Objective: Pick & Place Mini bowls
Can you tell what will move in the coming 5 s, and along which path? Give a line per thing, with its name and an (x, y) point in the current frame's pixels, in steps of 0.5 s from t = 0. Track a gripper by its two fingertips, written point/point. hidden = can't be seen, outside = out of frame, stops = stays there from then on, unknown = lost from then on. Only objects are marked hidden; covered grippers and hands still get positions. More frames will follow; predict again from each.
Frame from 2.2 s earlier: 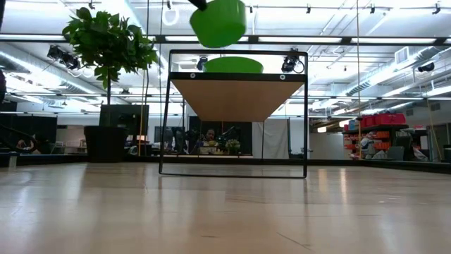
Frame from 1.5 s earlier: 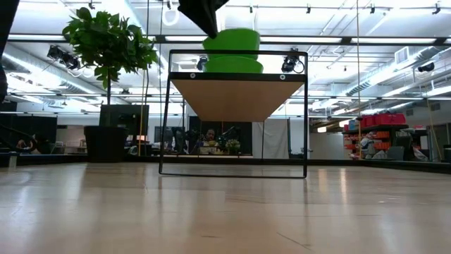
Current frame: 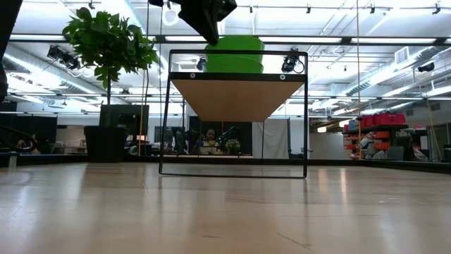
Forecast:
robot's left gripper: (221, 55)/(221, 55) (223, 55)/(219, 55) (223, 41)/(217, 41) (228, 27)/(227, 27) (229, 48)/(229, 48) (226, 52)/(226, 52) (227, 51)/(227, 51) (222, 52)/(222, 52) (219, 53)/(219, 53) (217, 53)/(217, 53) (232, 46)/(232, 46)

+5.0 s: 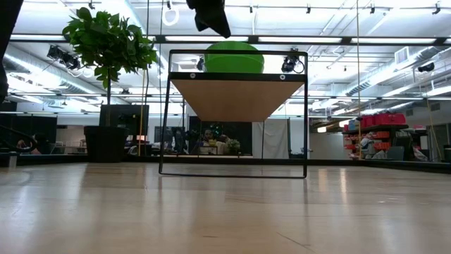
robot's left gripper: (232, 46)/(232, 46) (234, 60)/(234, 60) (224, 65)/(224, 65) (224, 63)/(224, 63) (226, 58)/(226, 58) (210, 33)/(210, 33) outside outside (32, 25)/(32, 25) outside outside

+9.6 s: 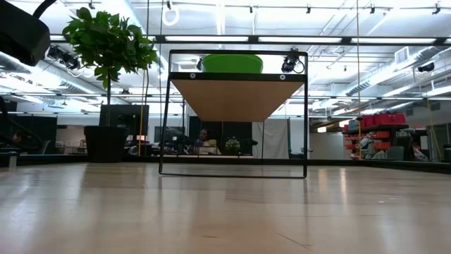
green mini bowl: hidden hidden (53, 40) hidden hidden hidden hidden hidden (232, 8) (236, 18) (235, 30)
robot's left gripper: outside outside (47, 65)/(47, 65) outside outside outside outside (207, 5)/(207, 5) (215, 25)/(215, 25) (219, 40)/(219, 40) (217, 56)/(217, 56)

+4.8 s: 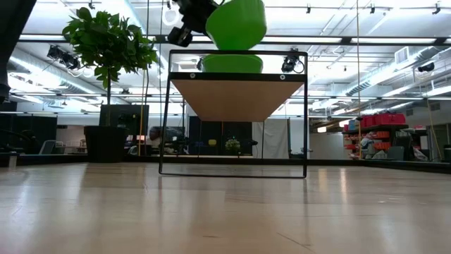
green mini bowl: (237, 25) (233, 36) (230, 47) (230, 52) (231, 61) stops
robot's left gripper: (219, 49)/(219, 49) (215, 62)/(215, 62) (214, 67)/(214, 67) (214, 68)/(214, 68) (214, 69)/(218, 65) (214, 68)/(219, 62) (214, 69)/(219, 63) (214, 67)/(222, 53) (213, 59)/(216, 50) (231, 43)/(231, 32) (233, 33)/(233, 33)

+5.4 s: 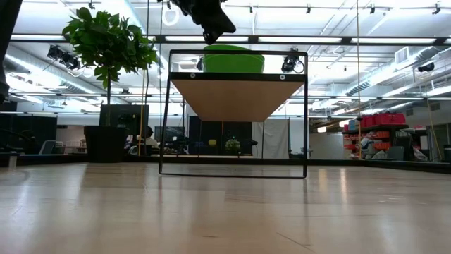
robot's left gripper: (236, 37)/(236, 37) (233, 38)/(233, 38) (229, 46)/(229, 46) (220, 60)/(220, 60) (216, 67)/(216, 67) (216, 68)/(216, 68) (229, 57)/(229, 57) (235, 65)/(235, 65) (233, 68)/(233, 68) (229, 74)/(229, 74) (230, 70)/(230, 70)

